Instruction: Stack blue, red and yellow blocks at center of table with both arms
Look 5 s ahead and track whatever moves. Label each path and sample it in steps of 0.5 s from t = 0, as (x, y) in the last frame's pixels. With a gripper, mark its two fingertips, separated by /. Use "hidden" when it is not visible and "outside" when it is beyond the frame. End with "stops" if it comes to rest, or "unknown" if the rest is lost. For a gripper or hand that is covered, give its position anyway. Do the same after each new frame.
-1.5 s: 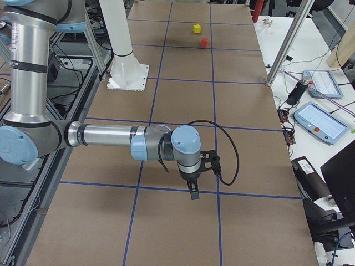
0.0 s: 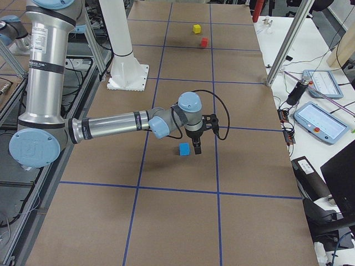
blue block: (184, 149) (184, 149) (184, 149) (184, 149) (186, 144) (191, 127) (197, 103) (204, 79) (203, 76) (201, 77) (200, 78)
robot's right gripper: (196, 137)/(199, 153) (189, 139)/(191, 152) (184, 141)/(187, 155) (182, 143)/(185, 155) (184, 143)/(186, 150) (192, 127)/(194, 134) (203, 98)/(204, 104) (204, 76)/(204, 80) (200, 75)/(199, 80) (199, 75)/(198, 80) (208, 68)/(206, 76)

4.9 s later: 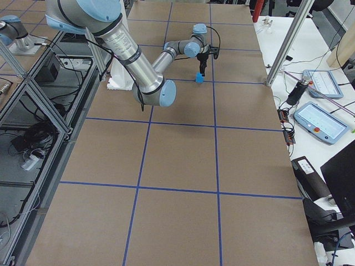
red block: hidden hidden (204, 43) (204, 43) (204, 42) (204, 42) (204, 43) (204, 50) (203, 57) (202, 63) (200, 68)
robot's left gripper: outside outside/(213, 1) (217, 17)/(213, 20) (211, 35)/(208, 40) (208, 40)/(205, 45) (207, 42)/(204, 47) (206, 42)/(204, 46) (210, 42)/(209, 45) (208, 55)/(207, 59) (203, 65)/(202, 70) (200, 69)/(199, 73)
robot's right gripper: (205, 68)/(204, 77) (227, 74)/(227, 84) (234, 100)/(239, 113) (223, 135)/(231, 150) (216, 147)/(225, 164) (214, 150)/(222, 167) (209, 158)/(216, 175) (196, 172)/(201, 191) (189, 180)/(192, 199) stops

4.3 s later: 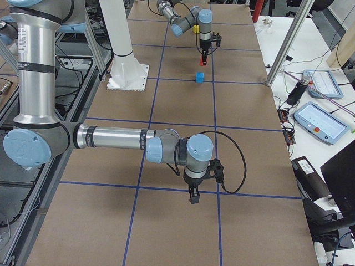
red block: (203, 61) (201, 66) (199, 70) stops
robot's left gripper: (205, 62)/(204, 66) (201, 67)/(200, 71) (201, 70)/(200, 75) (202, 71)/(200, 76) (202, 72)/(201, 76) (203, 71)/(202, 76) (203, 72)/(202, 76) (203, 72)/(202, 76) (203, 72)/(201, 77) (203, 71)/(201, 77) (205, 66)/(203, 73)

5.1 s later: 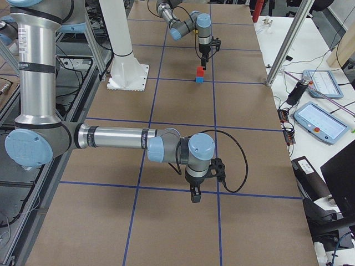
yellow block: (197, 29) (197, 29) (197, 29) (197, 29) (197, 29) (197, 29) (197, 29) (197, 29) (199, 28) (202, 29) (207, 34)
robot's left gripper: (206, 64)/(204, 72) (212, 47)/(208, 53) (212, 29)/(206, 34) (204, 24)/(197, 28) (200, 23)/(191, 26) (201, 25)/(192, 28) (202, 27)/(194, 30) (203, 28)/(195, 31) (202, 29)/(195, 32) (201, 30)/(197, 32) (210, 33)/(207, 35)

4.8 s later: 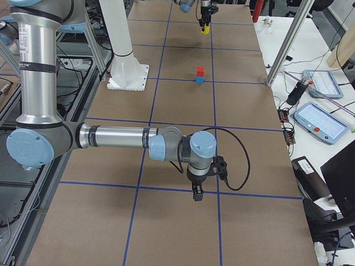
yellow block: (205, 30) (210, 39) (208, 49) (203, 59) (200, 65) stops
robot's left gripper: (206, 31)/(203, 33) (213, 38)/(211, 40) (208, 51)/(207, 54) (202, 60)/(202, 64) (200, 65)/(199, 69) (200, 65)/(200, 69) (200, 65)/(200, 69) (200, 65)/(200, 69) (200, 64)/(200, 69) (201, 62)/(200, 69) (204, 51)/(202, 59)

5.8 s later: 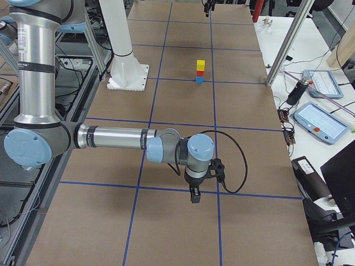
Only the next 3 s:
robot's left gripper: (212, 14)/(207, 19) (209, 2)/(203, 7) outside/(199, 3) outside stops

